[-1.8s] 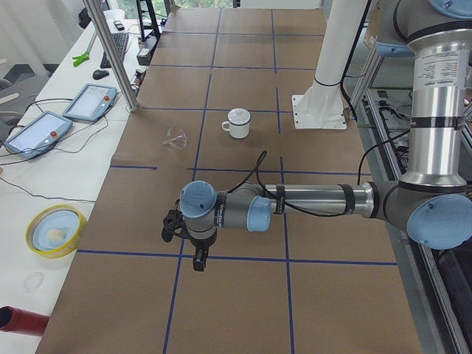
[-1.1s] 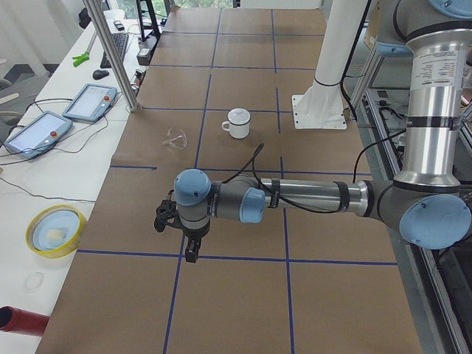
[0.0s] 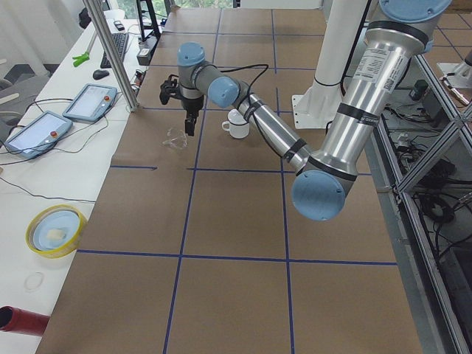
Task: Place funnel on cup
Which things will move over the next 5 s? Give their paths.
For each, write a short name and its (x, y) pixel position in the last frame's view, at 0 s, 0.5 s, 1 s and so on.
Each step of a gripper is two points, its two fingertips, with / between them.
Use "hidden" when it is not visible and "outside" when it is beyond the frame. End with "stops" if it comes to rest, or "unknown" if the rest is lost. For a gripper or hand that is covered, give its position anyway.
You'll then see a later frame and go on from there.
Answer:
white round lid: (239, 115) (239, 115) (239, 115) (239, 115) (239, 114) (239, 113) (239, 111) (238, 115) (235, 134) (233, 150) (233, 157)
robot's left gripper: (210, 118)/(214, 102) (227, 111)/(230, 97) (234, 113)/(235, 101) (237, 116)/(238, 106) (238, 116)/(239, 108) (238, 117)/(239, 110) (239, 113)/(240, 109) (234, 109)/(234, 105) (234, 134)/(234, 129) (234, 152)/(234, 147) (233, 158)/(234, 152)

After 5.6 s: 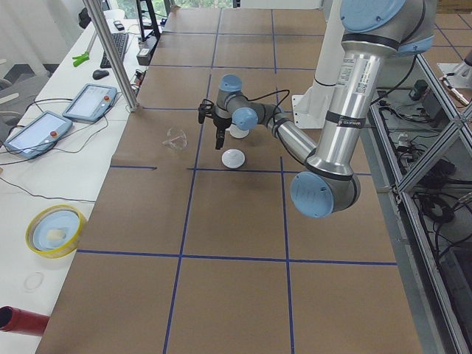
clear funnel: (176, 139) (176, 139) (176, 139) (176, 139) (175, 137) (172, 132) (169, 127) (185, 118) (205, 109) (224, 99) (234, 101)
robot's left gripper: (219, 150)/(220, 135) (196, 129)/(189, 113) (185, 127)/(174, 113) (184, 134)/(172, 120) (178, 140)/(168, 128) (171, 137)/(169, 134) (162, 122)/(161, 120) (174, 109)/(173, 107) (191, 99)/(190, 97) (218, 93)/(217, 92) (237, 99)/(236, 97)

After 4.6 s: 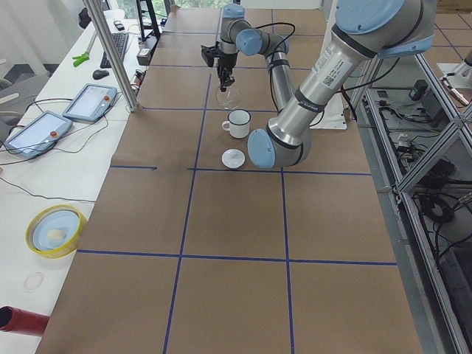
clear funnel: (228, 97) (235, 101) (243, 106) (241, 110) (240, 114) (240, 114) (240, 114) hidden hidden (240, 114) (240, 114)
robot's left gripper: (223, 92)/(222, 91) (238, 100)/(238, 99) (241, 102)/(241, 102) (240, 106)/(240, 105) (240, 107)/(240, 102) (240, 104)/(240, 95) (217, 110)/(220, 97) (189, 142)/(197, 128) (185, 204)/(196, 185) (195, 248)/(206, 224) (200, 253)/(209, 228)

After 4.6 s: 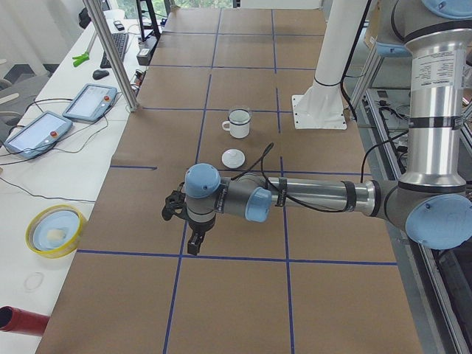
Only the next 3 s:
robot's left gripper: (196, 251)/(207, 227) (200, 254)/(209, 228) (204, 258)/(211, 231) (208, 261)/(213, 233) stops

